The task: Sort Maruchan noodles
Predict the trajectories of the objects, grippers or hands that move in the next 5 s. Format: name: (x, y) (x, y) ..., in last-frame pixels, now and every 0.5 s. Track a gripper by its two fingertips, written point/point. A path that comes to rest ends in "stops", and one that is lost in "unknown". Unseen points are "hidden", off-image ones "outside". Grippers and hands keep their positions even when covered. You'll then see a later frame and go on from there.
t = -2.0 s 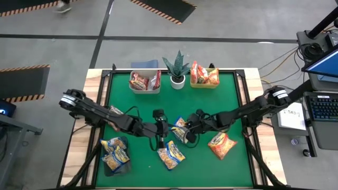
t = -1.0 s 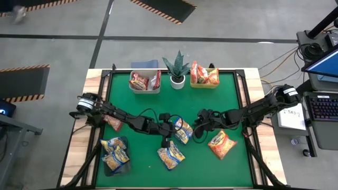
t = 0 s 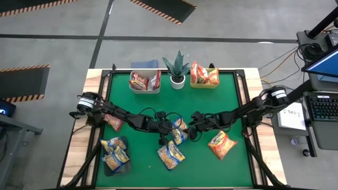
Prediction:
blue and yellow noodle packet: (179, 131) (179, 131) (178, 130) (177, 127) (177, 123) (178, 122) (178, 123) (178, 125) (177, 125) (174, 127) (161, 139)
robot's left gripper: (171, 128)/(171, 129) (171, 128)/(171, 129) (171, 128)/(171, 129) (172, 123)/(172, 124) (173, 113)/(174, 120) (177, 116)/(178, 126) (178, 119)/(178, 125) (178, 120)/(178, 125) (178, 120)/(178, 124) (176, 123)/(176, 127) (163, 130)/(163, 135)
robot's right gripper: (183, 131)/(188, 125) (177, 133)/(181, 128) (178, 131)/(180, 129) (178, 129)/(178, 127) (180, 123)/(180, 121) (179, 123)/(180, 121) (179, 124)/(180, 121) (179, 127)/(179, 124) (178, 128)/(180, 123) (184, 129)/(185, 119) (193, 118)/(195, 108)

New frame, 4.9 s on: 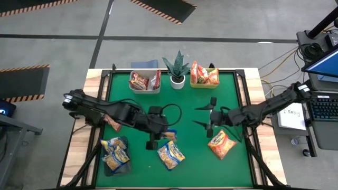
blue and yellow noodle packet: (167, 136) (138, 150) (116, 163) (117, 166) stops
dark red noodle packet: (115, 118) (115, 118) (115, 118) (115, 118) (115, 118) (115, 118) (115, 118) (115, 118) (115, 118) (115, 118) (141, 120)
robot's left gripper: (168, 129)/(167, 134) (138, 145)/(139, 150) (115, 160)/(116, 164) (120, 162)/(121, 167) (118, 165)/(119, 169) (110, 162)/(113, 170) (139, 142)/(140, 149) (147, 125)/(147, 129) (127, 112)/(129, 113) (116, 112)/(118, 113) (136, 118)/(137, 119)
robot's right gripper: (192, 120)/(193, 110) (194, 119)/(195, 109) (194, 119)/(195, 109) (194, 119)/(195, 109) (194, 119)/(195, 109) (194, 119)/(195, 109) (194, 119)/(195, 109) (194, 118)/(195, 108) (203, 115)/(205, 106) (206, 113)/(208, 104) (205, 113)/(208, 104)

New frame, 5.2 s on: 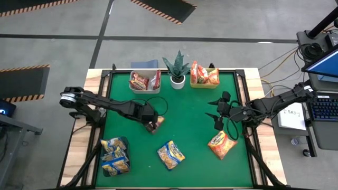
dark red noodle packet: (152, 121) (156, 121) (157, 120) (157, 120) (157, 120) (160, 122) (162, 122) (159, 115) (150, 96) (147, 89) (144, 83)
robot's left gripper: (147, 118)/(148, 119) (152, 125)/(152, 126) (148, 114)/(149, 115) (144, 114)/(150, 116) (145, 115)/(152, 116) (151, 117)/(157, 118) (156, 119)/(158, 119) (159, 115)/(159, 115) (150, 92)/(150, 92) (137, 64)/(137, 64) (142, 67)/(142, 67)

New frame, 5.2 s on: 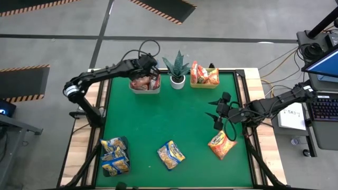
orange noodle packet: (222, 145) (222, 145) (222, 145) (222, 145) (222, 145) (222, 145) (222, 145) (221, 146) (219, 145) (207, 140) (194, 135)
robot's left gripper: (147, 69)/(147, 69) (146, 68)/(146, 68) (137, 74)/(137, 74) (147, 81)/(147, 81) (149, 84)/(149, 84) (157, 86)/(157, 86) (166, 123)/(166, 123) (166, 130)/(166, 130) (166, 130)/(166, 130) (173, 130)/(173, 130) (176, 129)/(176, 129)
robot's right gripper: (206, 112)/(208, 104) (206, 112)/(209, 103) (206, 111)/(209, 103) (206, 111)/(209, 103) (206, 111)/(209, 103) (206, 111)/(209, 103) (206, 111)/(209, 105) (207, 142)/(207, 142) (225, 148)/(225, 148) (192, 126)/(192, 125) (193, 123)/(193, 123)

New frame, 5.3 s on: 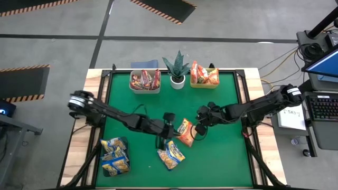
orange noodle packet: (187, 132) (187, 133) (187, 133) (186, 132) (186, 132) (186, 132) (186, 132) (185, 133) (184, 129) (191, 110) (210, 75)
robot's left gripper: (181, 134)/(181, 134) (182, 135)/(182, 135) (180, 137)/(180, 137) (179, 136)/(179, 136) (179, 136)/(179, 136) (179, 136)/(179, 136) (179, 136)/(179, 136) (179, 136)/(179, 136) (176, 129)/(176, 129) (170, 107)/(170, 107) (166, 94)/(166, 94)
robot's right gripper: (196, 119)/(196, 119) (197, 124)/(197, 124) (197, 133)/(201, 129) (194, 129)/(201, 124) (192, 128)/(196, 125) (191, 131)/(195, 127) (185, 134)/(188, 130) (186, 133)/(187, 131) (184, 131)/(185, 130) (186, 116)/(187, 115) (211, 75)/(212, 74)

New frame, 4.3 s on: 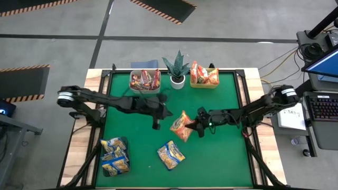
orange noodle packet: (183, 126) (204, 85) (214, 71) (210, 75) stops
robot's left gripper: (173, 116)/(173, 116) (167, 100)/(167, 100) (166, 94)/(166, 94) (166, 94)/(166, 94) (166, 94)/(166, 94) (165, 95)/(165, 95) (165, 95)/(165, 95) (166, 95)/(166, 95) (167, 101)/(167, 101) (168, 115)/(168, 117) (167, 132)/(169, 139)
robot's right gripper: (185, 126)/(185, 125) (198, 90)/(199, 90) (215, 69)/(217, 68) (210, 70)/(212, 70) (207, 73)/(208, 73) (206, 74)/(208, 73) (206, 73)/(210, 72) (207, 75)/(213, 72) (199, 103)/(202, 97) (204, 112)/(205, 104) (205, 114)/(206, 106)

